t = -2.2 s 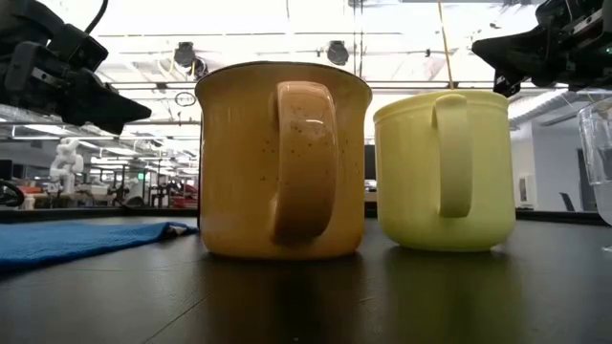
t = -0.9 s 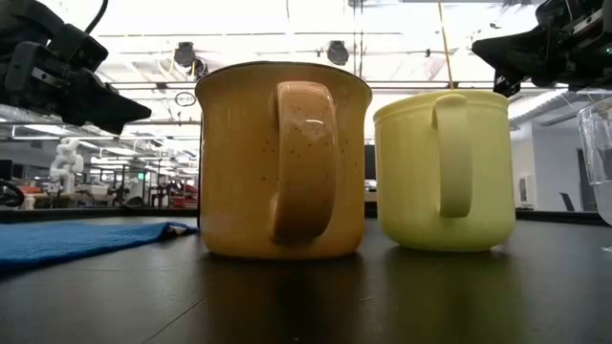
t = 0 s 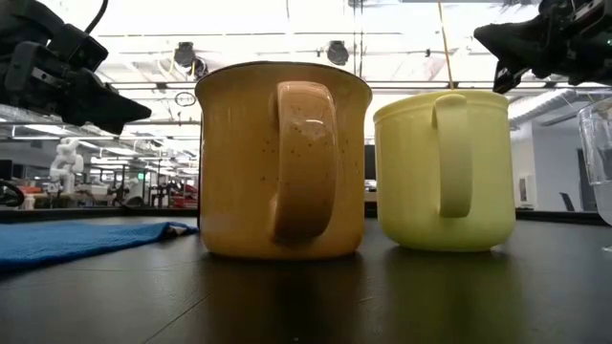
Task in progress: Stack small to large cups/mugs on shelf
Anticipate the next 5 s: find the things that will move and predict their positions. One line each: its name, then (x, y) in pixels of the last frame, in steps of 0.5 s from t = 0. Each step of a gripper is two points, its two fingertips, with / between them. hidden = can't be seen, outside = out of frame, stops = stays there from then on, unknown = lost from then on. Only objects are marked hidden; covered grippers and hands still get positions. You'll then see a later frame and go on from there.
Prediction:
left gripper: (150, 111)/(149, 116) (150, 110)/(149, 115) (153, 94)/(152, 99) (156, 79)/(155, 83) (156, 72)/(155, 78) (156, 71)/(155, 77) (156, 65)/(155, 71) (156, 63)/(155, 69) (156, 65)/(155, 70) (155, 68)/(154, 74) (155, 72)/(154, 77)
right gripper: (474, 31)/(475, 35) (476, 27)/(476, 32) (468, 43)/(469, 48) (461, 60)/(462, 65) (430, 41)/(431, 46) (431, 11)/(432, 16) outside outside outside outside (293, 74)/(297, 78)

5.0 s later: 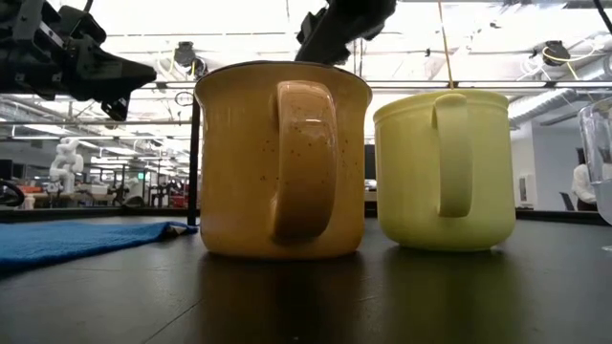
orange speckled mug: (283, 160) (283, 159) (282, 159) (284, 161) (284, 161) (284, 161) (284, 161) (293, 156) (313, 146) (296, 112) (286, 94)
pale yellow mug: (445, 170) (445, 170) (445, 170) (445, 170) (445, 170) (445, 170) (445, 170) (451, 170) (465, 171) stops
right gripper: (293, 74)/(297, 77) (293, 85)/(292, 83) (294, 95)/(290, 90) (298, 104)/(307, 103) (307, 118)/(328, 120) (315, 125)/(336, 128) (317, 127)/(338, 130) (319, 123)/(335, 125) (323, 109)/(330, 112) (313, 87)/(320, 90) (307, 79)/(312, 82)

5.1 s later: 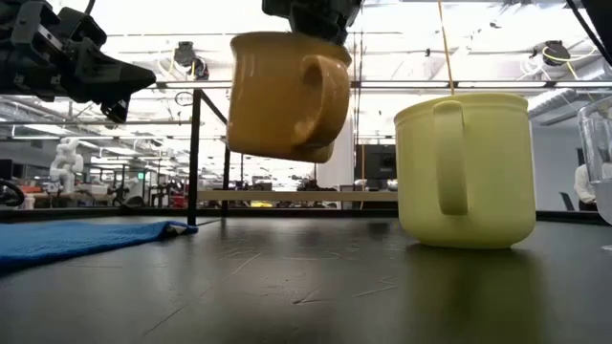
orange speckled mug: (288, 97) (282, 79) (289, 105) (291, 128) (285, 140) (286, 147) (288, 155) stops
right gripper: (307, 83)/(313, 85) (302, 68)/(308, 70) (306, 95)/(311, 97) (305, 118)/(310, 120) (299, 132)/(304, 134) (299, 138)/(303, 140) (300, 144)/(305, 146) (301, 147)/(306, 149) stops

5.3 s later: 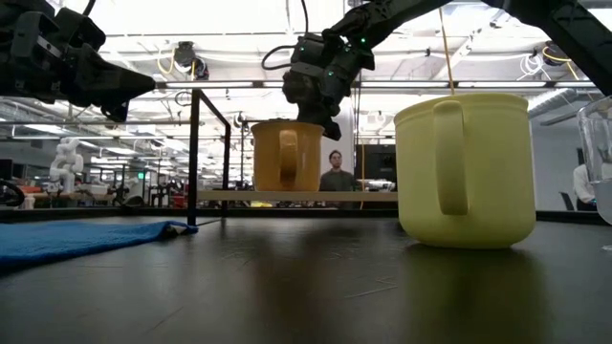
right gripper: (297, 149)/(310, 151) (293, 148)/(310, 150) (289, 146)/(310, 149) (289, 146)/(310, 149) (290, 134)/(309, 138) (297, 96)/(311, 105) (314, 45)/(318, 60) outside outside outside outside

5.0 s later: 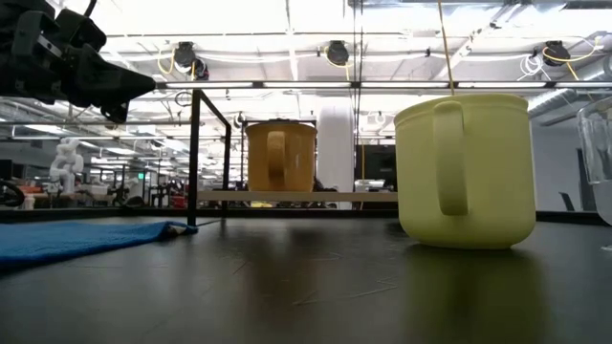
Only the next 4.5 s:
left gripper: (155, 82)/(154, 88) (154, 83)/(153, 89) (153, 93)/(152, 98) (153, 90)/(152, 96) (154, 87)/(153, 92) (153, 64)/(152, 69) (149, 31)/(149, 36) outside outside outside
right gripper: outside (471, 1)/(472, 6) (484, 24)/(485, 29) (486, 57)/(487, 62) (488, 81)/(489, 86) (491, 73)/(492, 77) stops

